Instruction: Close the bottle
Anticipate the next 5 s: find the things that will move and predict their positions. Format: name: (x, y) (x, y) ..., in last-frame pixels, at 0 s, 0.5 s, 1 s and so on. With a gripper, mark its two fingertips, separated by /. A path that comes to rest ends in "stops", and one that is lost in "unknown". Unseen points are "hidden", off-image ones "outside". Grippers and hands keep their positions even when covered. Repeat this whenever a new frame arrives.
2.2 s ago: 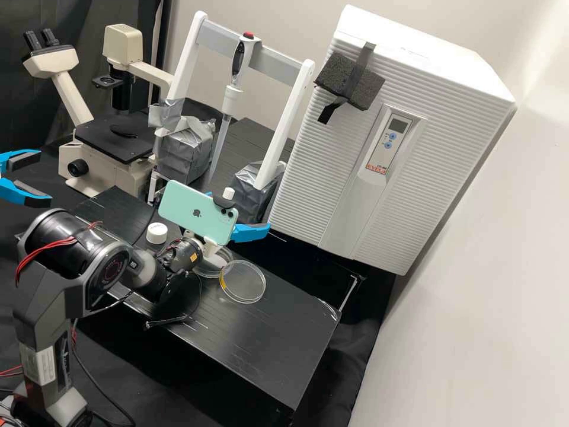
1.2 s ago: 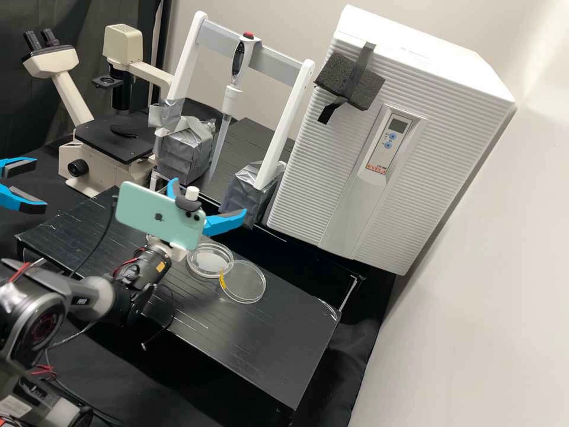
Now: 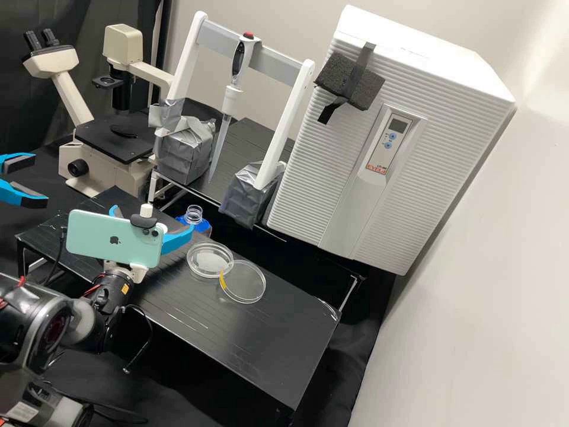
white bottle cap: (156, 233) (156, 233) (156, 233) (156, 233) (156, 233) (156, 233) (156, 232) (156, 232) (156, 229) (161, 210) (174, 191)
robot's left gripper: (43, 201)/(32, 159) (43, 200)/(31, 158) (45, 196)/(34, 154) (45, 197)/(35, 155) (46, 198)/(35, 156) (46, 194)/(34, 154) (47, 195)/(35, 154) (41, 188)/(22, 148) (40, 184)/(19, 143) stops
robot's right gripper: (197, 231)/(108, 210) (195, 235)/(107, 215) (192, 243)/(103, 223) (161, 228)/(139, 223) (161, 226)/(138, 220) (166, 228)/(143, 223) (167, 225)/(144, 220) (183, 189)/(161, 184) (196, 192)/(174, 186) (199, 203)/(178, 197) (200, 204)/(180, 198)

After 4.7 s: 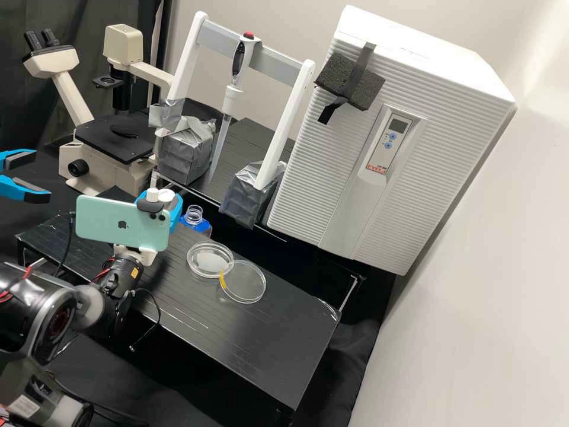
white bottle cap: (164, 198) (179, 188) (186, 194) (188, 202) stops
robot's left gripper: (46, 195)/(33, 155) (39, 184)/(18, 143) (41, 182)/(21, 141) (42, 183)/(22, 142) (42, 184)/(23, 142) (43, 184)/(25, 143) stops
robot's right gripper: (176, 198)/(153, 193) (196, 187)/(174, 181) (198, 200)/(177, 194) (200, 203)/(180, 197) (201, 203)/(180, 197) (205, 205)/(185, 199) (198, 208)/(178, 201) (199, 208)/(179, 201) (202, 203)/(182, 196) (199, 208)/(179, 201) (204, 211)/(184, 204)

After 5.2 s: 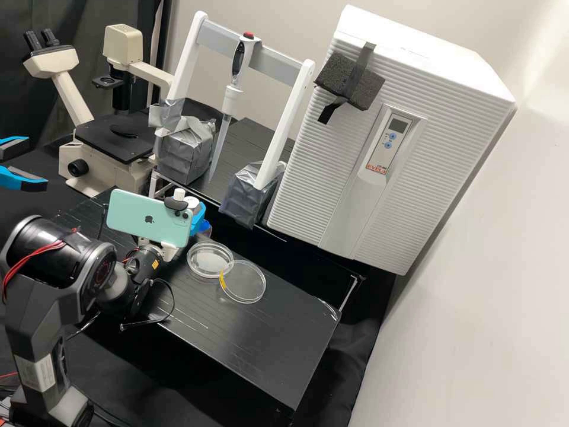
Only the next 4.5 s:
robot's right gripper: (200, 206)/(179, 199) (202, 203)/(182, 196) (199, 209)/(179, 203) (203, 210)/(183, 203) (201, 208)/(181, 201) (205, 205)/(185, 198) (208, 206)/(188, 199) (206, 208)/(186, 201) (229, 224)/(152, 198) (227, 224)/(148, 197)

